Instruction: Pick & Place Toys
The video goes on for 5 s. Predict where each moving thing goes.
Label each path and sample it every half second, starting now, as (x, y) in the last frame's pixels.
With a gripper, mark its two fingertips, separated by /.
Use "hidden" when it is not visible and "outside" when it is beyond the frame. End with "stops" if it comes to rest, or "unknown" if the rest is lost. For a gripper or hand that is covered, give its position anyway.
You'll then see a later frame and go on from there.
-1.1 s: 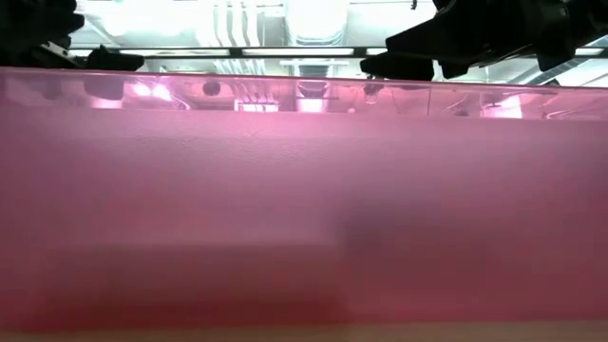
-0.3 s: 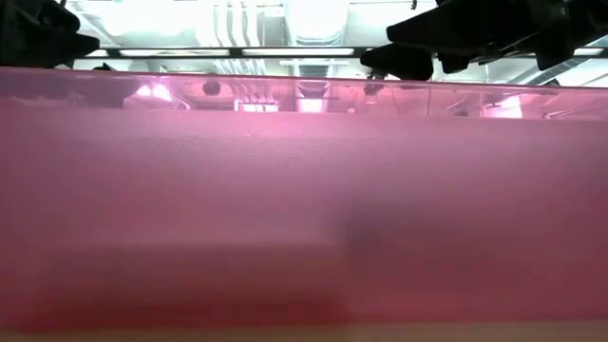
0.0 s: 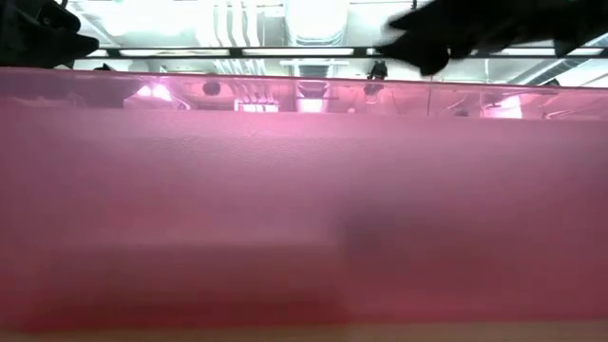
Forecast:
left gripper: (99, 44)/(139, 82) (100, 44)/(140, 83) (100, 44)/(140, 83) (102, 47)/(150, 84) (120, 66)/(158, 99) (125, 64)/(159, 96) (121, 44)/(158, 75) (118, 54)/(157, 83) (118, 61)/(157, 88) stops
right gripper: (388, 24)/(374, 48) (513, 0)/(465, 27) (525, 17)/(483, 46) (506, 52)/(475, 71) (502, 61)/(472, 79) (500, 63)/(471, 80) (498, 65)/(470, 81) stops

